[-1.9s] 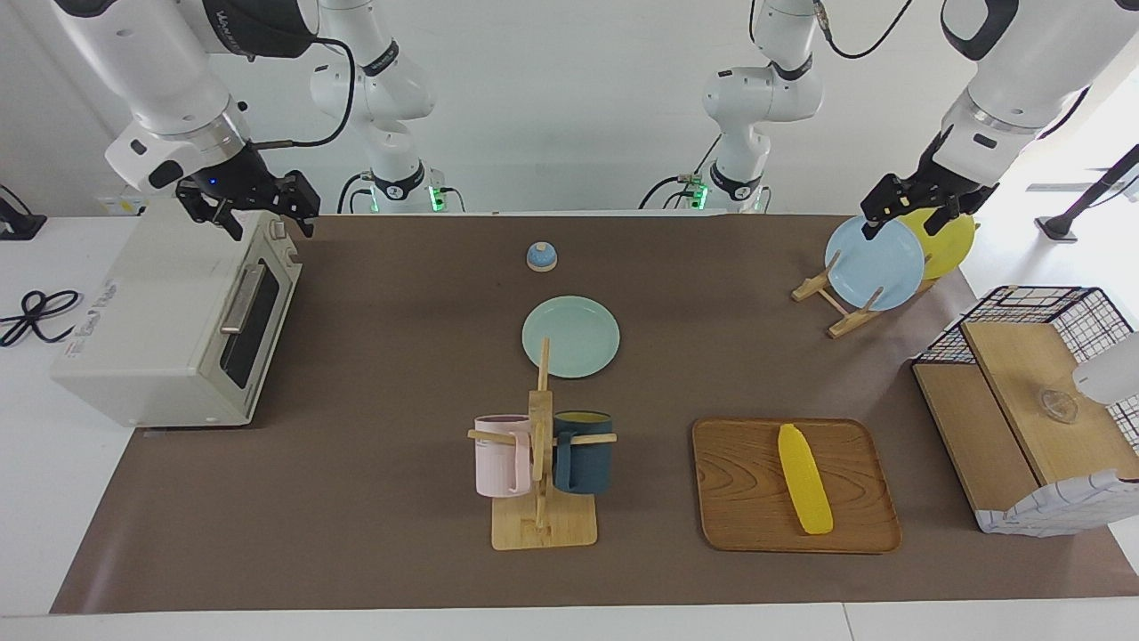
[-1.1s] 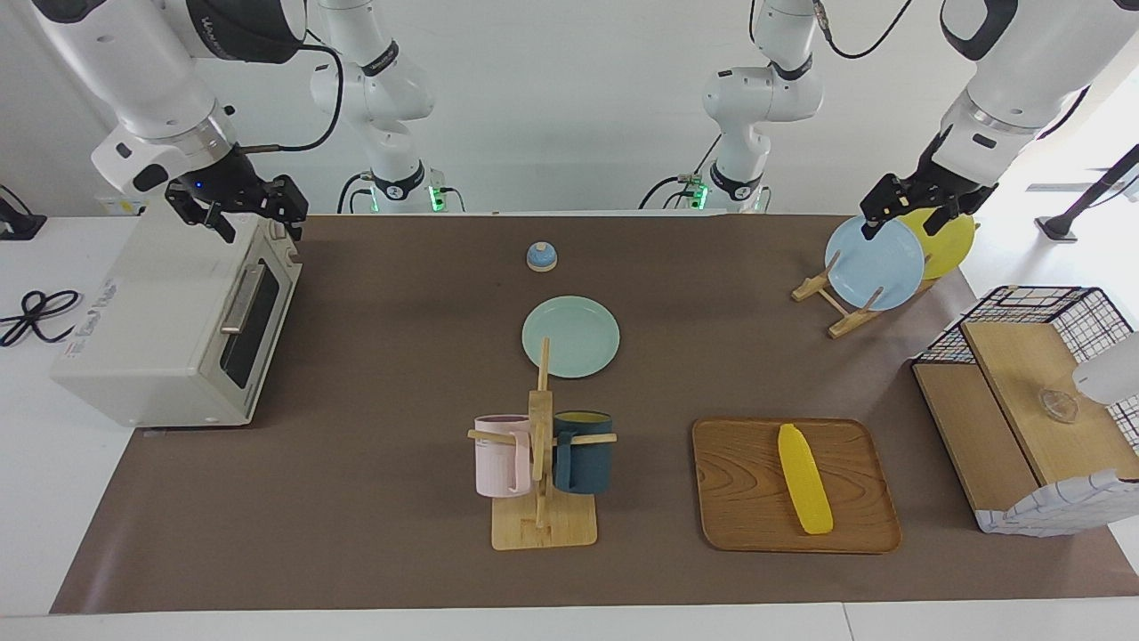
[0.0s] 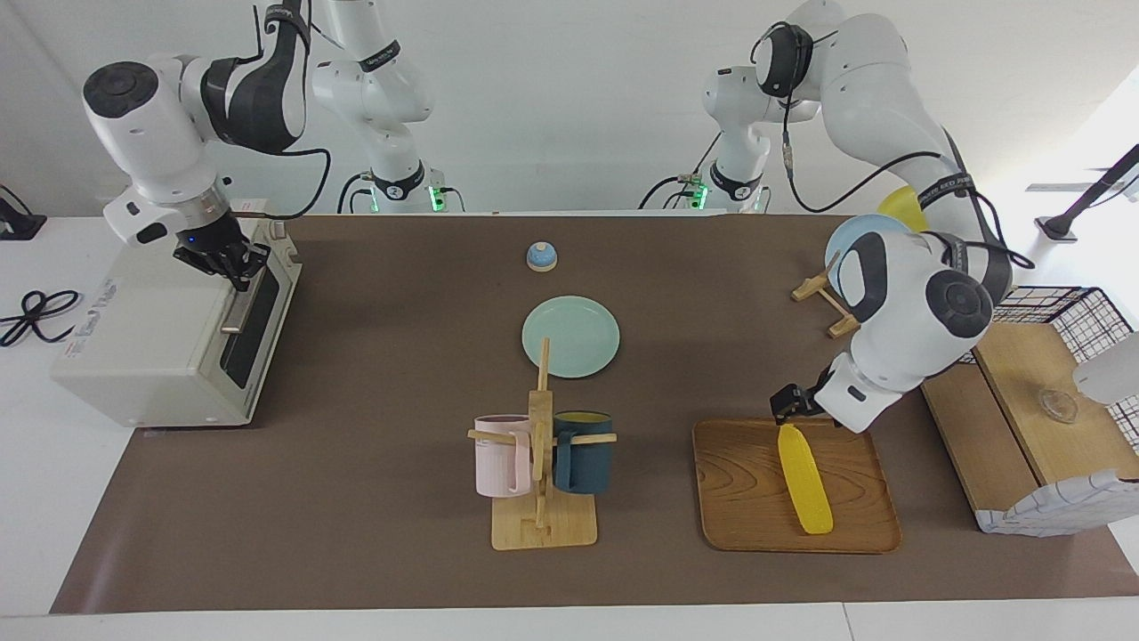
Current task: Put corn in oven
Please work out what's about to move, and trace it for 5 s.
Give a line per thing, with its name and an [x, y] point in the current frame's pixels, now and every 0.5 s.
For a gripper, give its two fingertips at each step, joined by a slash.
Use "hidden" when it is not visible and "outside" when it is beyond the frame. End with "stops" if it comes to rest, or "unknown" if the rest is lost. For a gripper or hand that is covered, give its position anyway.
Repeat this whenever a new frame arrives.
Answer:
yellow corn cob: [804, 477] [804, 477] [804, 477] [803, 475] [785, 429] [713, 355] [605, 330] [580, 333] [569, 335] stops
oven door with glass window: [253, 324] [254, 324] [258, 325] [276, 329] [295, 339] [305, 346] stops
robot's left gripper: [779, 438]/[833, 439] [791, 469]/[845, 472] [781, 483]/[833, 486] [789, 486]/[820, 488] [780, 440]/[812, 440] [668, 340]/[699, 339] [586, 334]/[616, 335] [564, 340]/[591, 342] [557, 339]/[583, 341] [571, 338]/[617, 339] [706, 327]/[758, 324]
robot's right gripper: [242, 288]/[243, 288] [240, 293]/[241, 293] [257, 295]/[257, 295] [296, 305]/[297, 305] [343, 335]/[344, 335] [358, 349]/[358, 349] [366, 360]/[366, 360] [419, 358]/[419, 358] [426, 354]/[431, 354] [410, 348]/[453, 350] [471, 325]/[522, 323]

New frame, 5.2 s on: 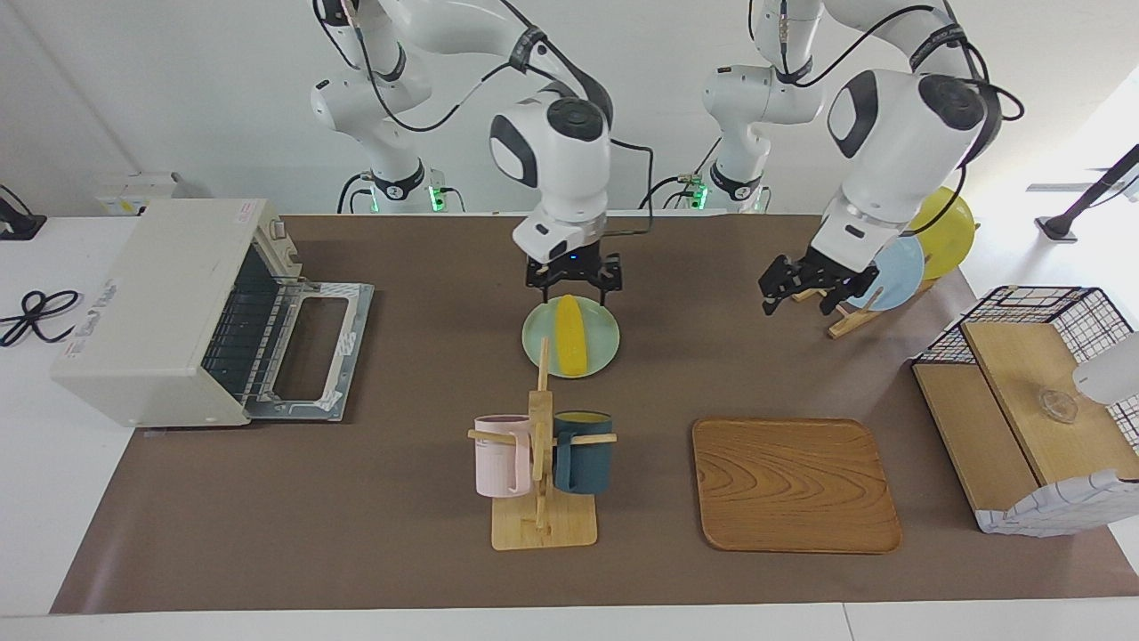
yellow corn cob: [569, 335] [569, 335] [569, 335] [544, 333] [500, 331] [394, 325] [304, 323] [245, 323] [244, 324] [253, 324] [254, 322]
pale green plate: [569, 337] [569, 337] [569, 337] [546, 335] [507, 333] [401, 327] [311, 324] [252, 327] stops
robot's left gripper: [771, 312]/[824, 311] [832, 252]/[891, 250] [841, 247]/[900, 243] [843, 274]/[901, 270] [841, 277]/[899, 273] [839, 275]/[897, 272] [836, 273]/[895, 270] [837, 259]/[895, 257] stops
robot's right gripper: [543, 303]/[594, 306] [609, 322]/[655, 324] [611, 334]/[633, 334] [611, 331]/[613, 331] [561, 324]/[562, 324] [429, 320]/[430, 321] [323, 318]/[325, 318] [291, 324]/[293, 324] [286, 324]/[310, 325] [359, 335]/[368, 336] [375, 347]/[375, 347]

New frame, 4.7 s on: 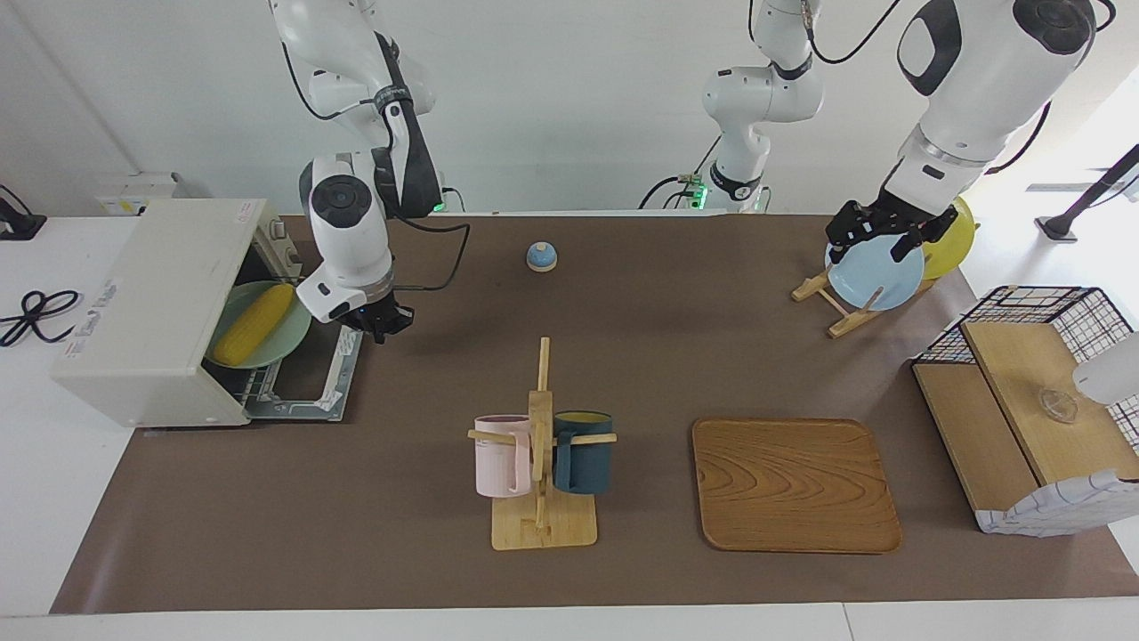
yellow corn cob: [254, 322] [254, 322] [254, 322] [254, 322] [253, 322] [236, 318] [215, 317] hidden hidden hidden hidden
pale green plate: [256, 324] [256, 324] [256, 324] [256, 324] [255, 324] [236, 320] [214, 319] hidden hidden hidden hidden
oven door with glass window: [311, 351] [311, 351] [311, 351] [311, 351] [310, 350] [291, 338] [258, 325] stops
robot's right gripper: [379, 341]/[379, 341] [372, 350]/[372, 350] [370, 349]/[370, 349] [368, 348]/[369, 348] [363, 348]/[364, 348] [333, 325]/[334, 325] [250, 299]/[251, 299] [247, 276]/[249, 276] [270, 249]/[286, 248] [248, 241]/[306, 239] [254, 238]/[322, 233]

